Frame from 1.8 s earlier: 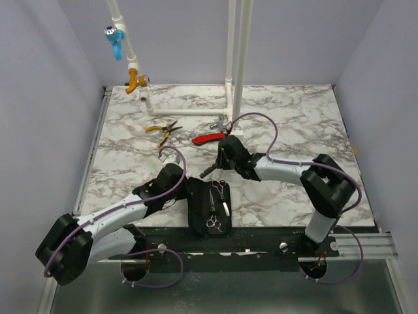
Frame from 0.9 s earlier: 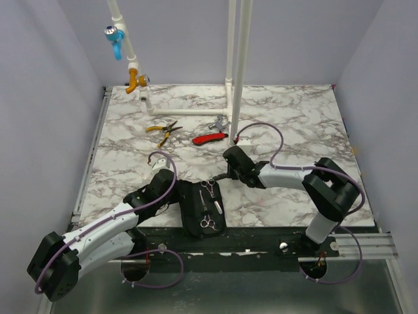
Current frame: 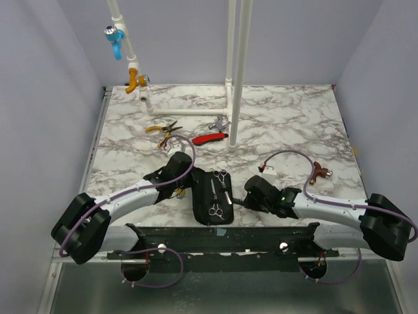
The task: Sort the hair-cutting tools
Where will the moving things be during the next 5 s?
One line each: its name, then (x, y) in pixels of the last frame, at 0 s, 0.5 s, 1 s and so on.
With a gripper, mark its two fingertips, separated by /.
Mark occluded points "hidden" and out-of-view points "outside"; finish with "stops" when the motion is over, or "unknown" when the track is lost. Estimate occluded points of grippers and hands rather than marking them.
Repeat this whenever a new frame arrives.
black zip tool case: (212, 196) (216, 188) (215, 188) (214, 189) (214, 190) (213, 190) (212, 190) stops
silver hair scissors: (215, 201) (219, 193) (218, 193) (219, 194) (219, 194) (219, 194) (219, 194) hidden hidden hidden hidden
silver thinning shears: (223, 184) (226, 176) stops
black comb: (248, 204) (250, 217) hidden hidden hidden hidden (241, 210) (226, 216) (215, 217) stops
robot's left gripper: (197, 177)/(197, 177) (199, 171)/(199, 171) (198, 171)/(199, 171) (198, 173)/(199, 173) (193, 174)/(200, 172) (194, 182)/(201, 181) (193, 184)/(200, 182) (191, 188)/(198, 186) (185, 191)/(192, 190) stops
robot's right gripper: (245, 202)/(251, 203) (244, 213)/(252, 213) (249, 216)/(260, 216) (242, 223)/(253, 222) (250, 230)/(262, 229) (250, 231)/(258, 230) (249, 227)/(253, 227) (229, 224)/(232, 223) (211, 227)/(214, 225) (213, 233)/(216, 231) (215, 233)/(218, 231)

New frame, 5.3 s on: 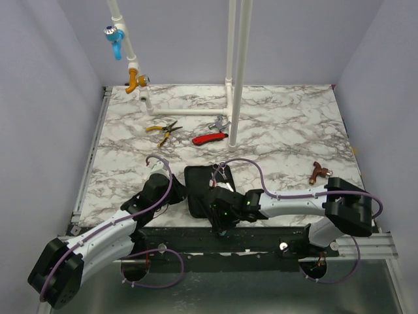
black comb: (213, 217) (213, 217) (209, 213) (206, 210) (204, 209) (199, 207) (197, 207) (197, 207) (198, 207) hidden hidden
robot's right gripper: (214, 231)/(217, 230) (213, 229)/(216, 227) (209, 222)/(212, 221) (206, 218)/(209, 218) (204, 219)/(208, 218) (196, 217)/(203, 215) (195, 213)/(205, 210) (195, 208)/(204, 205) (199, 204)/(202, 203) (199, 202)/(204, 201) (202, 224)/(213, 215)

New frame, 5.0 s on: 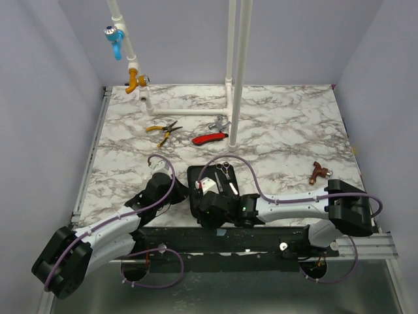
robot's right gripper: (202, 223)/(213, 215) (203, 229)/(217, 217) (202, 221)/(216, 211) (205, 217)/(219, 207) (207, 216)/(221, 205) (202, 193)/(216, 188) (197, 192)/(208, 188) (199, 189)/(202, 188) (196, 186)/(197, 186) (197, 183)/(201, 182) (195, 191)/(204, 187)

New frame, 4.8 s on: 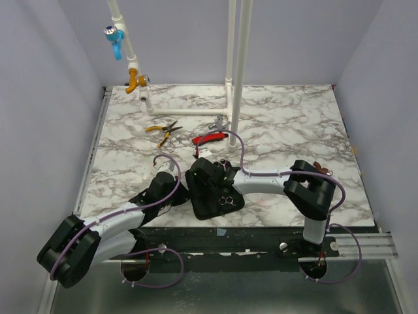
black zip tool case: (214, 191) (214, 191) (215, 192) (218, 190) (220, 187) (223, 188) (229, 192) stops
silver hair scissors: (225, 192) (225, 192) (225, 193) (225, 192) (226, 192) (227, 193) (232, 199) stops
silver thinning shears: (227, 173) (227, 173) hidden (231, 176) (234, 177) (238, 180) (247, 189) (251, 193) stops
black comb: (200, 191) (200, 191) (201, 192) (203, 189) (207, 185) (209, 185) (217, 185) stops
robot's left gripper: (192, 194)/(192, 194) (192, 194)/(192, 194) (193, 194)/(193, 194) (195, 189)/(195, 189) (204, 181)/(207, 180) (211, 182)/(211, 182) (221, 184)/(222, 185) (211, 172)/(223, 174) (191, 197)/(204, 196) (202, 206)/(211, 207) (212, 183)/(219, 184)
robot's right gripper: (196, 190)/(205, 186) (197, 186)/(203, 184) (201, 187)/(211, 183) (235, 180)/(248, 180) (241, 189)/(252, 190) (244, 164)/(257, 167) (241, 163)/(253, 166) (252, 167)/(263, 171) (253, 174)/(265, 177) stops

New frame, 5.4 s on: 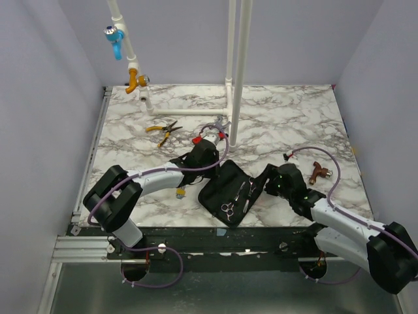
black zip tool case: (231, 193) (236, 190) (238, 189) (238, 189) (239, 189) (239, 189) (239, 184) (233, 180) (234, 180) (232, 181) (228, 184)
silver hair scissors: (233, 201) (237, 198) (238, 197) (238, 197) (238, 197) (238, 196) (236, 193) (229, 188) (229, 188) (228, 188) (223, 189)
silver thinning shears: (251, 193) (255, 196) (257, 196) (257, 196) (257, 196) (257, 196) (254, 194) (244, 195) (244, 196) (242, 196) (234, 201)
black comb: (220, 185) (228, 180) (230, 179) (230, 179) (230, 179) (231, 179) (233, 173) (234, 168) (234, 169) (233, 169) (230, 172)
robot's left gripper: (219, 172)/(221, 172) (234, 167)/(235, 167) (211, 165)/(224, 167) (195, 200)/(207, 199) (209, 192)/(220, 193) (209, 187)/(219, 187) (212, 178)/(221, 178) (211, 165)/(221, 165) (199, 171)/(212, 171) (204, 190)/(214, 190) (198, 186)/(203, 186)
robot's right gripper: (255, 180)/(266, 183) (255, 176)/(267, 179) (257, 176)/(268, 180) (257, 178)/(268, 182) (259, 180)/(270, 184) (257, 181)/(268, 187) (254, 181)/(265, 186) (247, 188)/(257, 192) (252, 188)/(264, 193) (251, 189)/(262, 195) (237, 201)/(249, 204)

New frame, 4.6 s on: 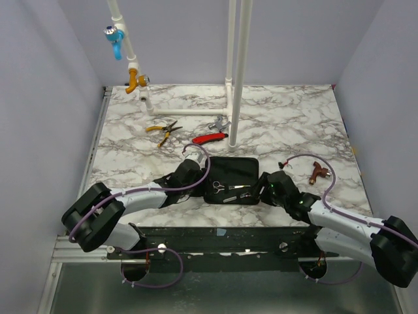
black zip tool case: (231, 181) (227, 184) (228, 185) (229, 186) (229, 186) (229, 186) (228, 186) (227, 186) (227, 186) (222, 185) (221, 184)
silver hair scissors: (228, 187) (221, 189) (221, 190) (222, 190) (222, 191) (222, 192) (221, 191) (221, 191) (221, 191) (216, 190) (215, 190)
silver thinning shears: (240, 196) (233, 202) (232, 203) (234, 203) (234, 204) (233, 204) (230, 202) (228, 201) (227, 201) (222, 200) (221, 200)
black comb: (232, 169) (230, 173) (231, 174) (232, 174) (231, 175) (231, 175) (231, 174) (230, 174) (229, 174) (224, 173) (223, 173)
robot's left gripper: (206, 190)/(214, 190) (198, 187)/(202, 187) (201, 187)/(201, 187) (202, 187)/(202, 187) (201, 190)/(201, 190) (201, 190)/(201, 190) (201, 190)/(201, 190) (200, 190)/(200, 190) (200, 190)/(200, 190) (194, 191)/(194, 191) (193, 192)/(193, 192)
robot's right gripper: (248, 191)/(259, 195) (239, 202)/(251, 204) (242, 199)/(251, 198) (243, 202)/(252, 203) (242, 206)/(249, 207) (243, 206)/(246, 207) (242, 206)/(242, 206) (239, 205)/(239, 205) (239, 205)/(239, 205) (233, 203)/(234, 203) (231, 202)/(232, 202)

